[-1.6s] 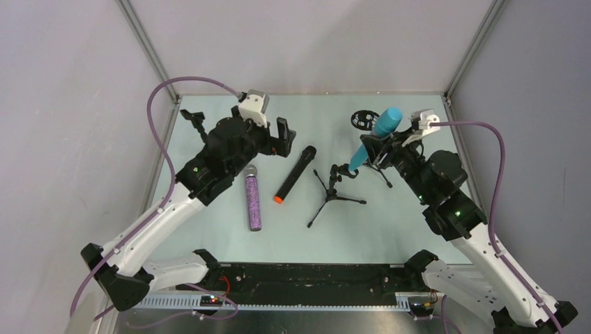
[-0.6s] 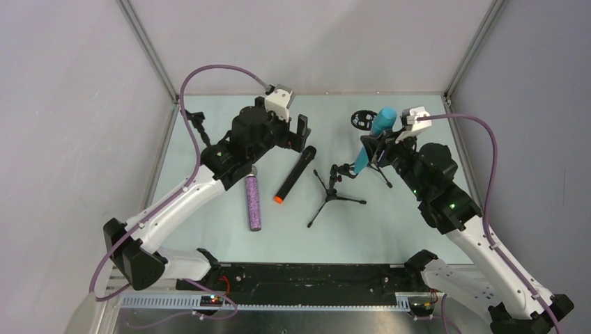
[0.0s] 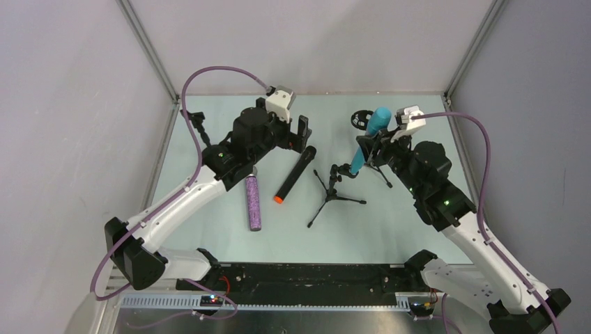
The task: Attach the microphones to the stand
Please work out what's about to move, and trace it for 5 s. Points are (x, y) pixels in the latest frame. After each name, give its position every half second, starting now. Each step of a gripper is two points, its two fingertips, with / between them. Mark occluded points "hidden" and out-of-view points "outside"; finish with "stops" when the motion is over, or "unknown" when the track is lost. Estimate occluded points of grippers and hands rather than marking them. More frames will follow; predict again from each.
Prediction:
robot's left gripper: (283, 118)/(310, 130) (284, 122)/(311, 134) (284, 124)/(311, 135) (284, 124)/(311, 135) (284, 124)/(311, 135) (285, 125)/(311, 136) (285, 124)/(311, 136) (286, 125)/(312, 137) (286, 125)/(312, 137) (287, 126)/(313, 137) (300, 135)/(321, 152)
robot's right gripper: (359, 136)/(370, 133) (356, 140)/(366, 137) (355, 140)/(364, 136) (354, 141)/(364, 138) (353, 141)/(363, 138) (352, 142)/(361, 139) (351, 144)/(361, 140) (352, 145)/(361, 142) (351, 147)/(361, 143) (335, 183)/(354, 174) (340, 184)/(361, 173)

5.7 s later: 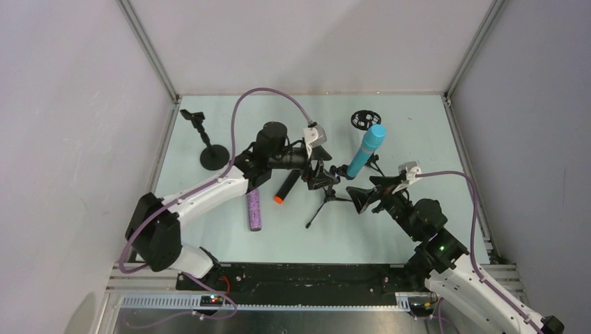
blue microphone: (367, 150) (367, 150) (367, 150) (367, 150) (368, 148) (367, 148) (364, 142) (364, 144) (369, 152) (369, 149) (359, 131)
black tripod stand with clip: (333, 192) (333, 192) (333, 192) (333, 192) (333, 191) (333, 190) (327, 191) (329, 196) (335, 203) (336, 204) (334, 198)
robot's left gripper: (332, 159)/(339, 181) (336, 164)/(342, 183) (332, 162)/(339, 185) (332, 162)/(338, 187) (336, 165)/(341, 184) (338, 170)/(339, 175) (334, 169)/(335, 175) (334, 169)/(335, 176) (342, 181)/(343, 187) (345, 182)/(346, 189) (343, 176)/(344, 182)
robot's right gripper: (347, 187)/(369, 177) (349, 188)/(371, 179) (350, 187)/(372, 179) (351, 187)/(373, 178) (353, 188)/(374, 179) (353, 190)/(375, 182) (348, 197)/(369, 185) (336, 211)/(351, 191) (328, 212)/(335, 195) (327, 207)/(330, 199) (325, 203)/(326, 201)

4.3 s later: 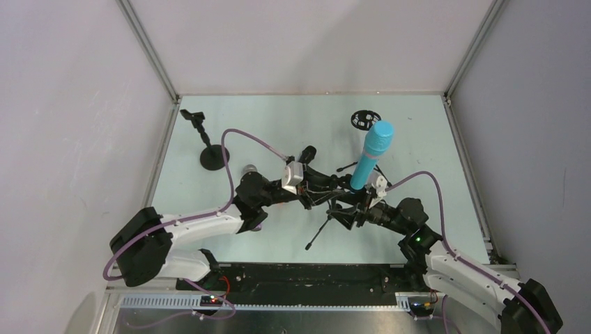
blue microphone: (372, 154) (362, 137) (354, 122) (349, 123) (346, 126) (356, 131) (372, 138) (381, 144) (387, 150) stops
black tripod stand with clip: (336, 206) (335, 200) (333, 195) (331, 194) (328, 196) (328, 200) (325, 202) (323, 203) (326, 207) stops
robot's left gripper: (344, 183)/(345, 190) (344, 178)/(346, 184) (334, 166)/(337, 171) (331, 165)/(335, 170) (323, 168)/(327, 173) (330, 175)/(332, 181) (332, 174)/(334, 181) (336, 179)/(337, 186) (342, 182)/(343, 190) stops
robot's right gripper: (326, 210)/(333, 196) (325, 205)/(325, 204) (326, 197)/(327, 195) (325, 196)/(326, 194) (319, 197)/(321, 195) (319, 202)/(321, 199) (324, 205)/(336, 185) (322, 219)/(329, 193) (323, 209)/(328, 183) (324, 201)/(328, 175) (321, 196)/(321, 191)

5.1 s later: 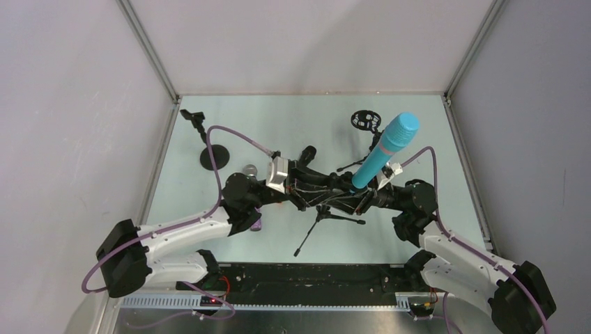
blue microphone: (386, 149) (366, 134) (366, 137) (360, 147) (355, 157) (358, 156) (364, 145) (358, 134) (353, 135) (352, 128) (353, 117)
black tripod stand with clip: (328, 208) (332, 202) (337, 201) (341, 208) (342, 218) (341, 217) (340, 210) (340, 205) (352, 209) (352, 206) (349, 201)
robot's left gripper: (342, 183)/(343, 190) (335, 172)/(337, 177) (332, 169)/(335, 172) (314, 158)/(325, 188) (337, 173)/(336, 205) (345, 192)/(344, 201) (346, 182)/(348, 192) (343, 172)/(350, 179) (348, 176)/(351, 185) (346, 168)/(352, 176) (346, 163)/(354, 169)
robot's right gripper: (321, 197)/(321, 190) (323, 188)/(325, 184) (326, 180)/(330, 176) (328, 199)/(330, 194) (328, 210)/(329, 205) (328, 208)/(329, 202) (327, 201)/(330, 196) (330, 194)/(333, 190) (335, 194)/(337, 189) (333, 192)/(336, 187) (335, 187)/(339, 183)

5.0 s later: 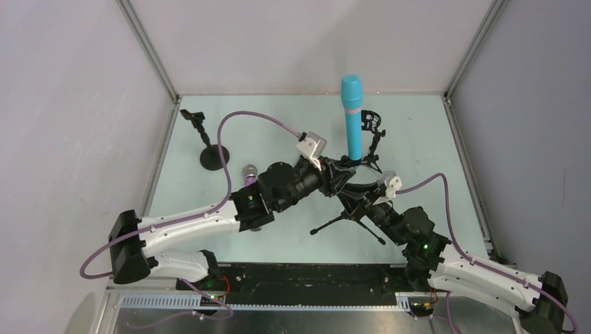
blue microphone: (353, 117) (354, 120) (360, 115) (359, 112) (351, 114) (345, 108) (338, 109) (339, 98) (347, 99) (352, 102) (322, 58)
black tripod stand with clip: (349, 201) (351, 202) (353, 198) (355, 196) (354, 198) (350, 194) (352, 192) (341, 179) (336, 173) (334, 171) (320, 134)
robot's left gripper: (345, 162)/(354, 168) (347, 171)/(351, 181) (349, 157)/(358, 164) (353, 158)/(359, 166) (347, 158)/(354, 166) (343, 151)/(352, 157) (341, 154)/(346, 162) (335, 141)/(342, 149) (335, 139)/(342, 148) (337, 139)/(344, 147) (313, 97)/(322, 103)
robot's right gripper: (335, 186)/(339, 183) (337, 192)/(340, 187) (337, 183)/(342, 180) (341, 181)/(345, 177) (337, 184)/(341, 180) (337, 180)/(343, 176) (339, 181)/(342, 177) (337, 183)/(343, 175) (332, 190)/(347, 173) (341, 192)/(358, 174) (340, 197)/(356, 179)

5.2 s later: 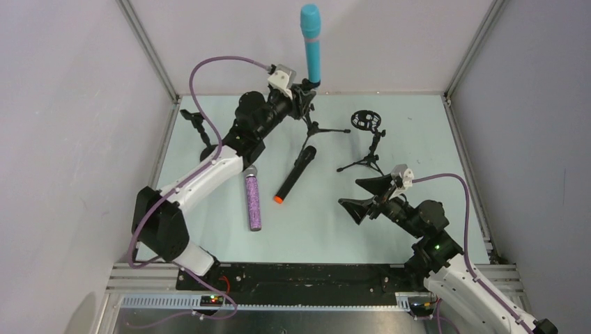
blue microphone: (312, 43) (287, 33) (285, 48) (286, 50) (290, 54) stops
black tripod stand with clip: (315, 122) (291, 110) (285, 121) stops
robot's left gripper: (305, 85)/(314, 91) (283, 75)/(293, 78) (280, 86)/(288, 88) (280, 87)/(289, 89) (273, 86)/(294, 91) (257, 67)/(284, 72) (250, 102)/(274, 113) (251, 161)/(272, 170) (252, 167)/(272, 178) (255, 179)/(273, 193) (253, 181)/(272, 197)
robot's right gripper: (339, 198)/(355, 180) (334, 201)/(349, 185) (333, 202)/(348, 186) (332, 202)/(346, 185) (332, 204)/(344, 185) (330, 207)/(340, 187) (327, 194)/(339, 177) (339, 166)/(357, 156) (370, 145)/(392, 145) (366, 146)/(391, 149) (363, 144)/(387, 144)

